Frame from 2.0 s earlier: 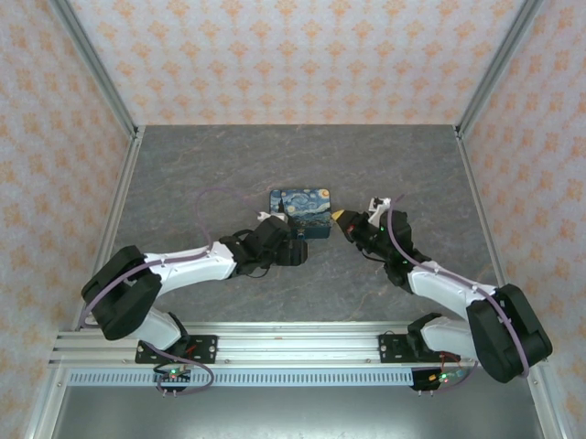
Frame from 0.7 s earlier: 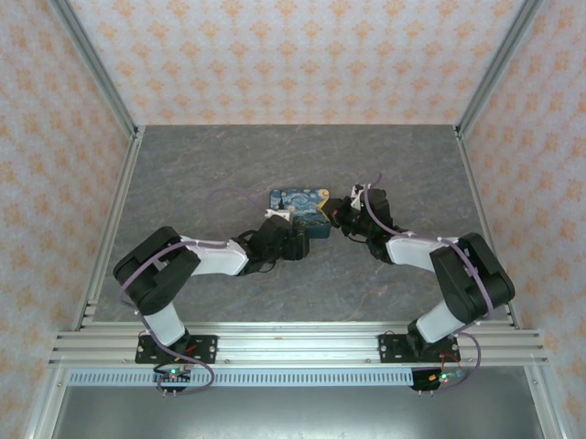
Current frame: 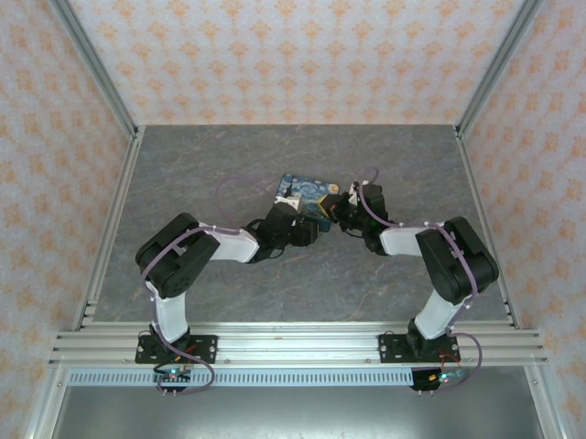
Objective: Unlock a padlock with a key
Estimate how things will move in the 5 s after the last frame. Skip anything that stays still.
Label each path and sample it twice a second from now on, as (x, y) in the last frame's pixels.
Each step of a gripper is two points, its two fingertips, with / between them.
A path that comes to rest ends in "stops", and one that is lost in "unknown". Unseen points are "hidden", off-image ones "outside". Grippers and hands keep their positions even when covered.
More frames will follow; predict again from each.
robot's left gripper: (301, 227)/(319, 231) (309, 225)/(325, 227) (310, 225)/(322, 223) (310, 227)/(319, 224) (310, 225)/(318, 221) (313, 224)/(320, 218) (310, 224)/(316, 218) (310, 223)/(315, 217) (309, 222)/(313, 218) stops

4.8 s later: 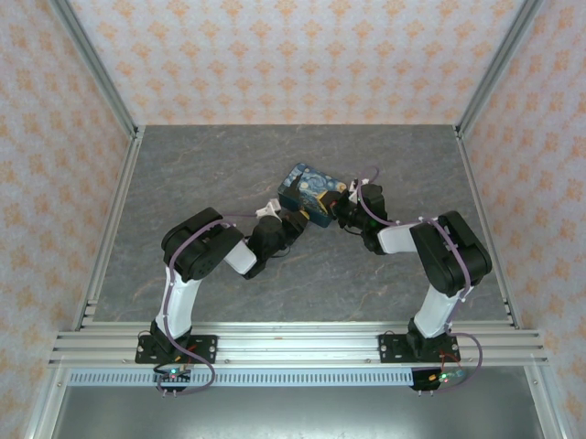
Starry Night tin box: (312, 195) (297, 199) (294, 211) stops
robot's left gripper: (311, 218)/(312, 217) (297, 223)/(298, 222) (292, 234)/(293, 233) (293, 237)/(294, 236) (293, 233)/(294, 232) (298, 235)/(299, 234) stops
robot's right gripper: (316, 199)/(316, 199) (320, 200)/(320, 200) (312, 237)/(312, 237) (312, 249)/(312, 249) (309, 246)/(309, 246) (304, 242)/(304, 242) stops

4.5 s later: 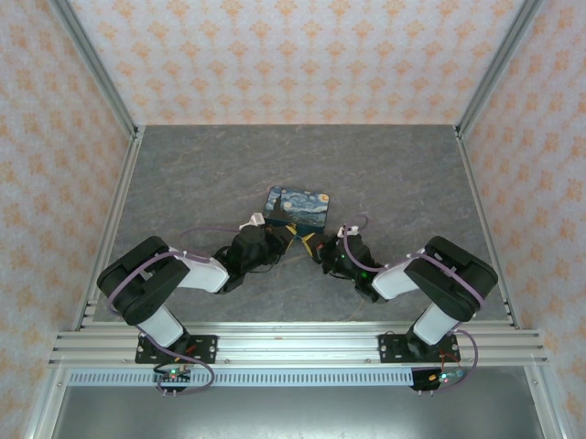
small silver key: (300, 238) (300, 236) (300, 235) (300, 233) (300, 232) (300, 231) (300, 230) (300, 227) stops
robot's right gripper: (302, 241)/(302, 241) (301, 240)/(301, 240) (301, 237)/(301, 237) (302, 235)/(302, 235) (302, 234)/(302, 234) (301, 234)/(301, 234) (300, 233)/(300, 233) (300, 229)/(300, 229) (304, 224)/(304, 224) (304, 224)/(304, 224) (299, 223)/(299, 223)

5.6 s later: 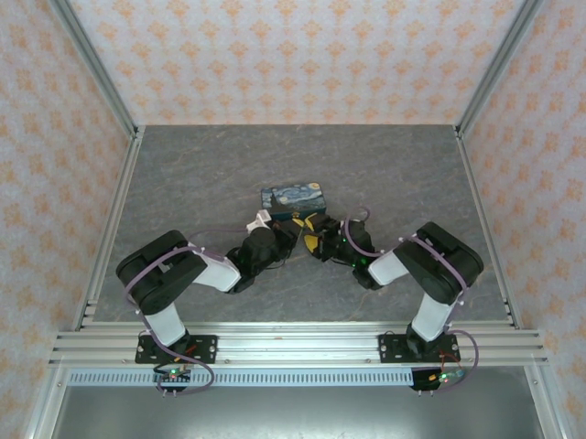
Starry Night tin box: (294, 204) (311, 216) (308, 215) (310, 215) stops
small blue padlock: (301, 223) (313, 239) (306, 239) (307, 239) (309, 239) hidden hidden hidden hidden hidden (305, 245)
small silver key: (305, 228) (317, 243) hidden hidden hidden hidden hidden hidden hidden hidden hidden
robot's left gripper: (308, 228)/(309, 227) (317, 244)/(318, 243) (311, 241)/(312, 241) (314, 239)/(315, 238) (314, 241)/(315, 241) (315, 242)/(315, 241) (314, 241)/(314, 241) (313, 242)/(314, 241) (310, 247)/(313, 244) (301, 249)/(315, 238) (276, 244)/(298, 229)
robot's right gripper: (301, 222)/(304, 236) (316, 232)/(325, 242) (311, 254)/(323, 250) (315, 255)/(326, 247) (314, 253)/(323, 244) (310, 254)/(319, 245) (312, 249)/(317, 243) (310, 247)/(314, 243) (315, 250)/(331, 240) (313, 253)/(332, 251) (304, 253)/(321, 255)

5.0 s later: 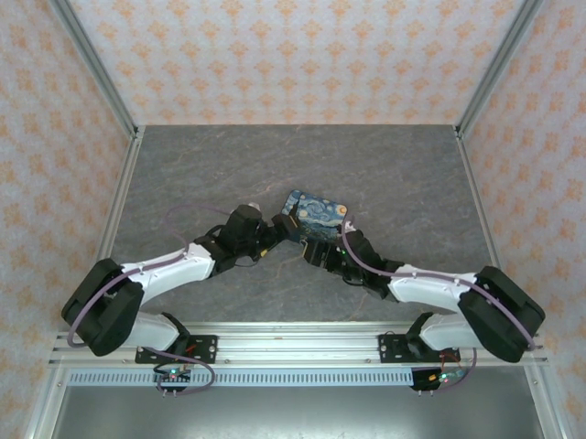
small blue padlock: (305, 245) (311, 240) (313, 237) (313, 236) stops
robot's left gripper: (276, 244)/(297, 229) (274, 240)/(297, 226) (272, 229)/(298, 218) (271, 229)/(297, 218) (271, 229)/(297, 219) (272, 231)/(298, 219) (270, 230)/(297, 219) (268, 217)/(299, 213) (268, 216)/(299, 214) stops
robot's right gripper: (303, 253)/(321, 254) (313, 217)/(330, 221) (321, 241)/(333, 243) (307, 245)/(318, 244) (307, 245)/(317, 243) (312, 242)/(315, 242) (322, 241)/(337, 241) (319, 243)/(329, 244) (313, 241)/(321, 241) (311, 239)/(317, 239) (314, 239)/(315, 239)

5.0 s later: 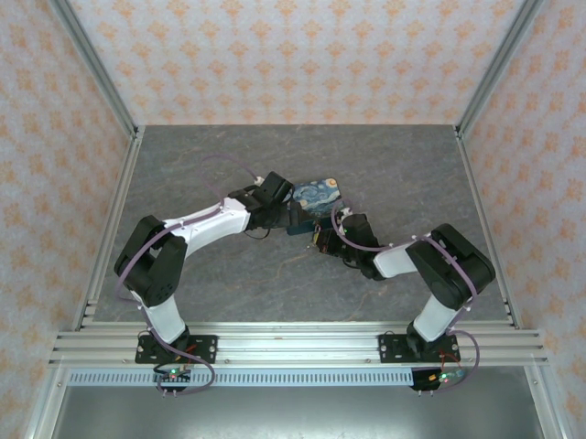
small blue padlock: (317, 234) (319, 233) (322, 231) (325, 228) (332, 224) (339, 221) (349, 222) (358, 240) (359, 247) (357, 248) (349, 242)
small silver key: (311, 245) (312, 245) (315, 241) (319, 236) (325, 232) (332, 227) (336, 230) (351, 247) (351, 257) stops
robot's left gripper: (268, 219)/(300, 217) (271, 221)/(301, 218) (274, 221)/(303, 217) (275, 222)/(305, 217) (276, 222)/(305, 218) (276, 222)/(305, 218) (276, 222)/(305, 218) (267, 220)/(298, 217) (247, 208)/(278, 203) (226, 207)/(258, 200) (226, 210)/(258, 202)
robot's right gripper: (314, 239)/(315, 239) (317, 238)/(317, 238) (318, 235)/(318, 235) (319, 231)/(319, 231) (323, 227)/(323, 227) (328, 221)/(328, 221) (342, 225)/(342, 225) (353, 245)/(357, 249) (361, 251)/(375, 266) (351, 243)/(367, 259) (330, 216)/(344, 229)

